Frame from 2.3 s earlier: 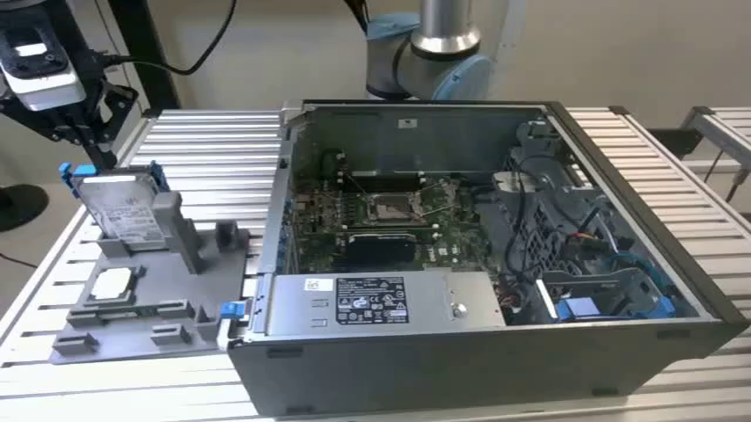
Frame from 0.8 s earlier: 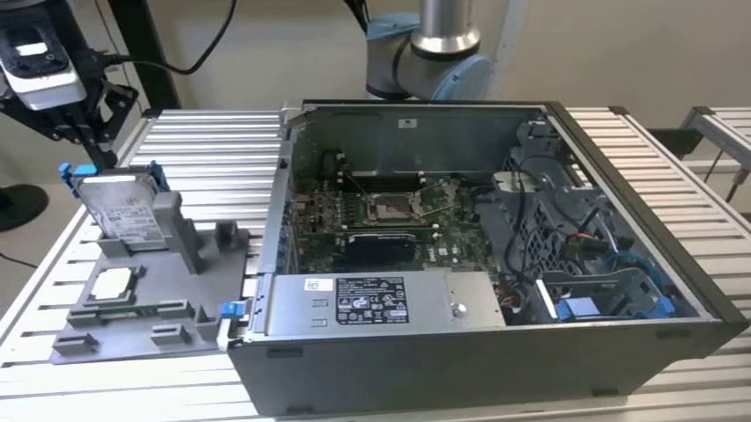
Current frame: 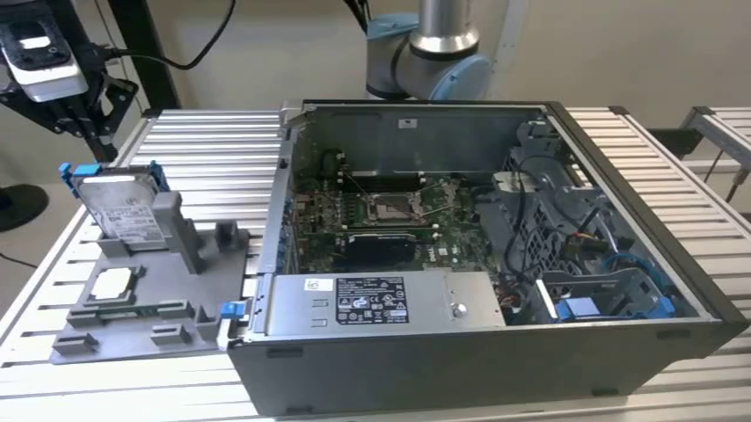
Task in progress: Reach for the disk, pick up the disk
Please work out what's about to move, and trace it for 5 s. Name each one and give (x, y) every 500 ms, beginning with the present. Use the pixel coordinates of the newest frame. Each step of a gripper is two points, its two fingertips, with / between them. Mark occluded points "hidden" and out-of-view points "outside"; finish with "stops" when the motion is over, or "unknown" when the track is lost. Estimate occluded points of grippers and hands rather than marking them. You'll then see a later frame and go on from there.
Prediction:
gripper: (110, 159)/(110, 159) (93, 157)/(93, 157) (86, 153)/(86, 153) (81, 152)/(81, 152) stops

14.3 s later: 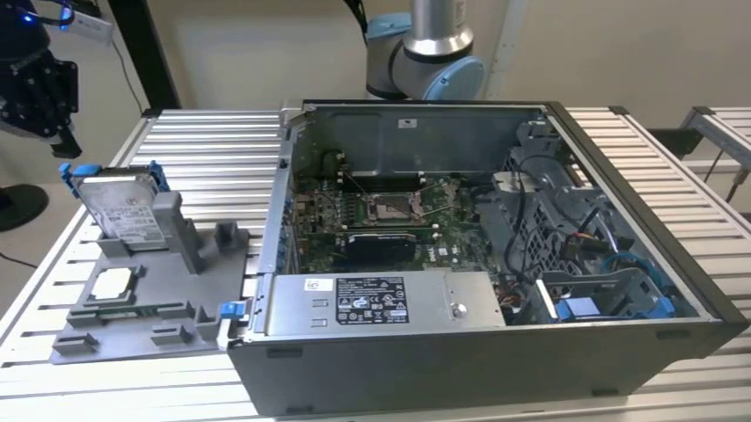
gripper: (71, 157)/(71, 157) (71, 157)/(71, 157) (72, 157)/(72, 157) (81, 127)/(50, 172) (81, 127)/(50, 172) (81, 127)/(50, 172) (81, 127)/(50, 172) (83, 130)/(53, 175) (86, 134)/(57, 179) stops

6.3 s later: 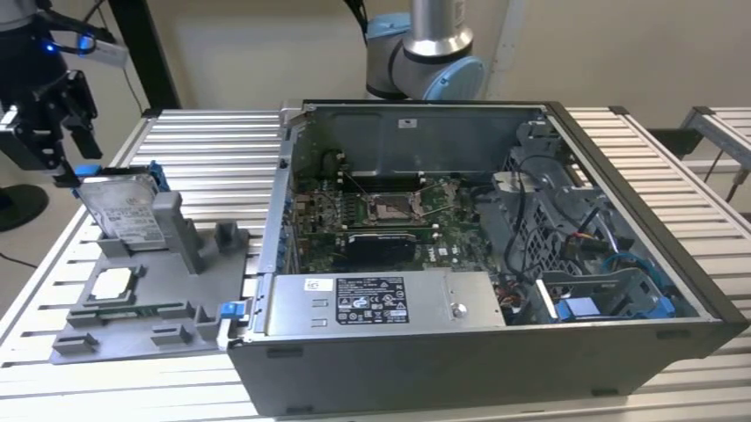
gripper: (93, 145)/(65, 191) (95, 149)/(68, 194) (97, 153)/(70, 198) (100, 157)/(74, 202) (103, 162)/(78, 208) (107, 167)/(82, 213) (110, 172)/(87, 218) (114, 177)/(91, 223) (116, 182)/(94, 228) stops

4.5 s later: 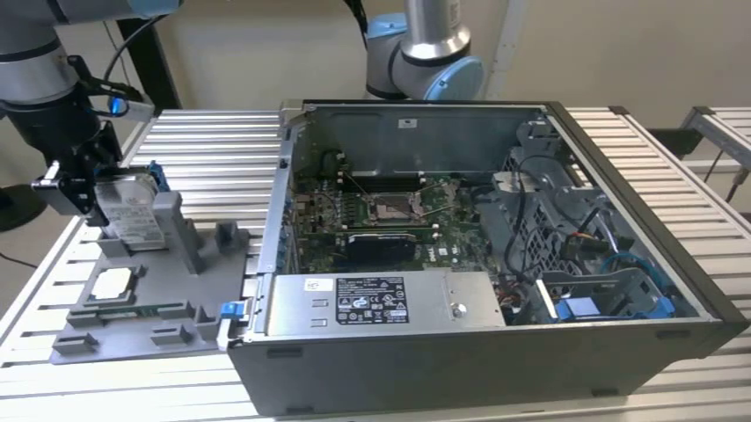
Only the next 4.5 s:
gripper: (118, 185)/(96, 230) (118, 185)/(96, 230) (111, 213)/(111, 213) (111, 213)/(111, 213) (111, 213)/(111, 213) (111, 213)/(111, 213) (112, 213)/(112, 213) (112, 213)/(112, 213) (111, 212)/(111, 212) (108, 208)/(108, 208)

